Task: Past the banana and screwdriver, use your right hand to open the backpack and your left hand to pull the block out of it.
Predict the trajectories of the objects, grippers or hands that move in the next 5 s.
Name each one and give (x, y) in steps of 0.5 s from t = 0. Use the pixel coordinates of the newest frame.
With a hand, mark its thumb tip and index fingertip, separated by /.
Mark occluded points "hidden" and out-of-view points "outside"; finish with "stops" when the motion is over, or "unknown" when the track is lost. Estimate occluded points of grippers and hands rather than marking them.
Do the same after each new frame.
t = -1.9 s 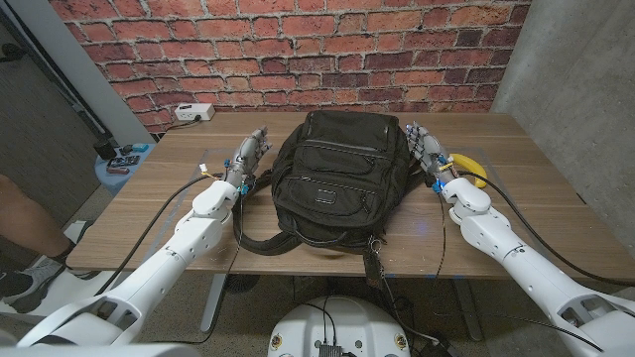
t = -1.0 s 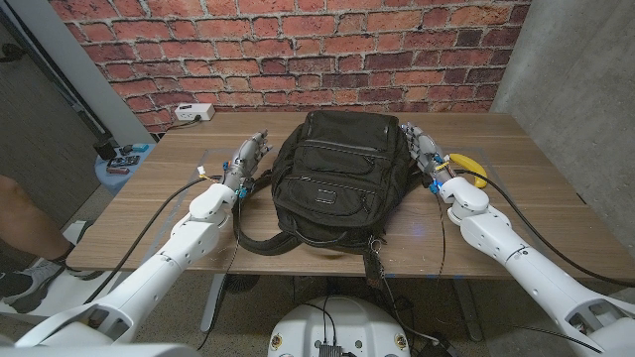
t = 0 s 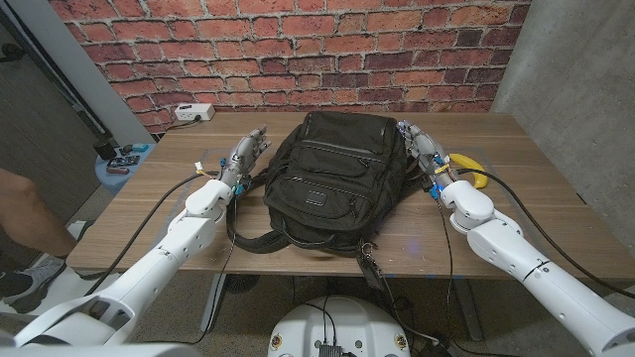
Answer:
right robot hand: (401, 140)/(399, 124) (404, 144)/(402, 124) (414, 148)/(417, 130) (412, 151)/(415, 132) (409, 154)/(412, 134) (398, 154)/(400, 137) (384, 148)/(388, 140) (366, 151)/(372, 144) (349, 159)/(359, 148) (337, 168)/(350, 152) (324, 177)/(338, 159)

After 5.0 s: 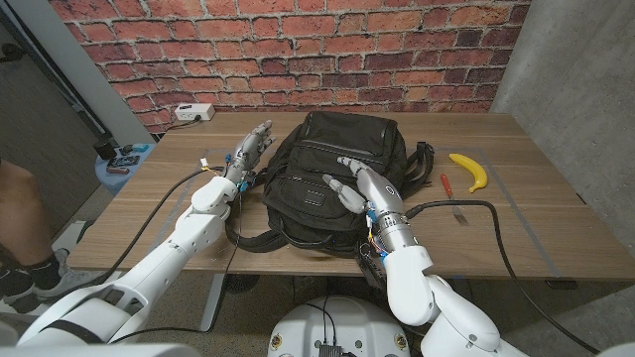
right robot hand: (324, 177)/(338, 159) (319, 182)/(333, 163) (314, 191)/(329, 168) (311, 204)/(325, 177) (311, 214)/(324, 184) (310, 224)/(322, 191) (311, 232)/(321, 200) (318, 232)/(325, 202) (323, 231)/(329, 202) (327, 233)/(331, 204) (332, 237)/(334, 211)

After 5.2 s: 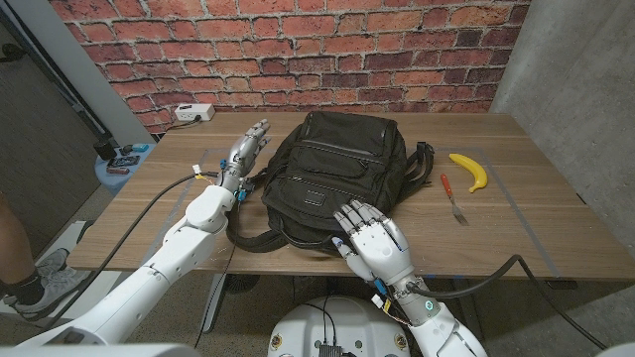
left robot hand: (269, 139)/(266, 120) (269, 140)/(266, 121) (270, 141)/(267, 123) (270, 143)/(266, 125) (269, 145)/(265, 127) (269, 147)/(264, 129) (267, 147)/(263, 128) (266, 148)/(261, 130) (265, 150)/(261, 131) (265, 151)/(260, 132) (261, 153)/(255, 134)
right robot hand: (334, 239)/(335, 213) (340, 237)/(339, 214) (345, 235)/(343, 214) (341, 226)/(340, 209) (337, 218)/(337, 204) (333, 209)/(333, 198) (332, 199)/(333, 189) (332, 186)/(334, 178) (337, 176)/(339, 168) (341, 165)/(344, 157) (344, 154)/(347, 146)

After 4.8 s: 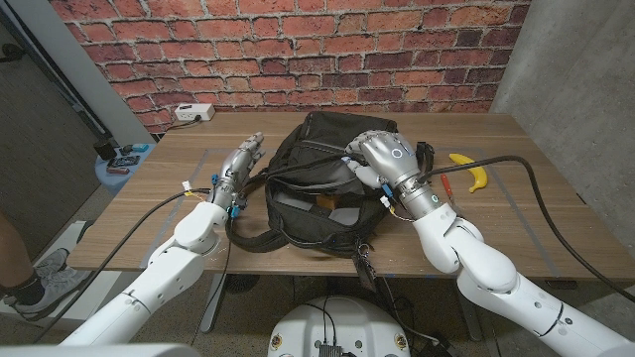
left robot hand: (264, 152)/(259, 133) (256, 155)/(250, 137) (252, 155)/(245, 137) (253, 155)/(247, 136) (254, 156)/(248, 138) (258, 157)/(253, 140) (266, 157)/(262, 143) (273, 156)/(271, 145) (281, 158)/(281, 149) (289, 155)/(289, 147) (298, 155)/(297, 147)
right robot hand: (343, 158)/(346, 150) (345, 148)/(348, 140) (348, 138)/(352, 130) (352, 127)/(356, 120) (353, 120)/(359, 112) (353, 115)/(360, 107) (354, 112)/(361, 104) (354, 109)/(361, 102) (355, 106)/(362, 99) stops

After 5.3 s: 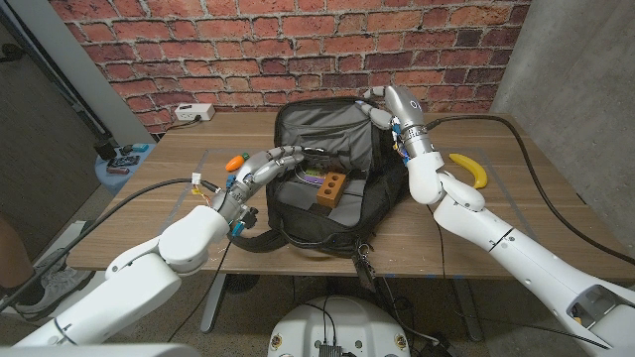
left robot hand: (303, 157)/(302, 149) (310, 162)/(308, 152) (317, 165)/(313, 155) (322, 167)/(315, 156) (325, 167)/(314, 158) (327, 171)/(315, 161) (333, 171)/(319, 162) (339, 172)/(324, 163) (343, 173)/(327, 164) stops

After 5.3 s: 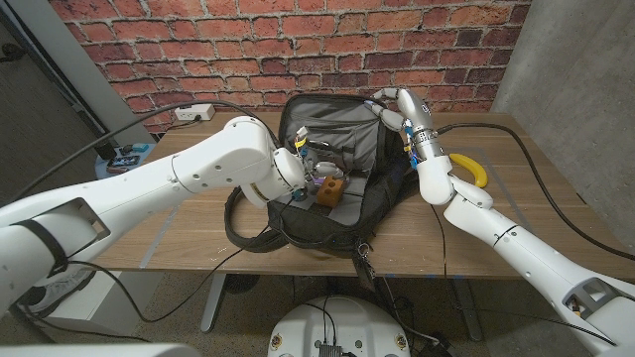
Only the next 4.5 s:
left robot hand: (343, 174)/(327, 169) (347, 176)/(328, 170) (345, 180)/(327, 172) (334, 185)/(325, 174) (332, 186)/(324, 174) (338, 187)/(327, 175) (345, 186)/(332, 175) (351, 184)/(334, 175) (352, 187)/(337, 176) (344, 193)/(337, 178)

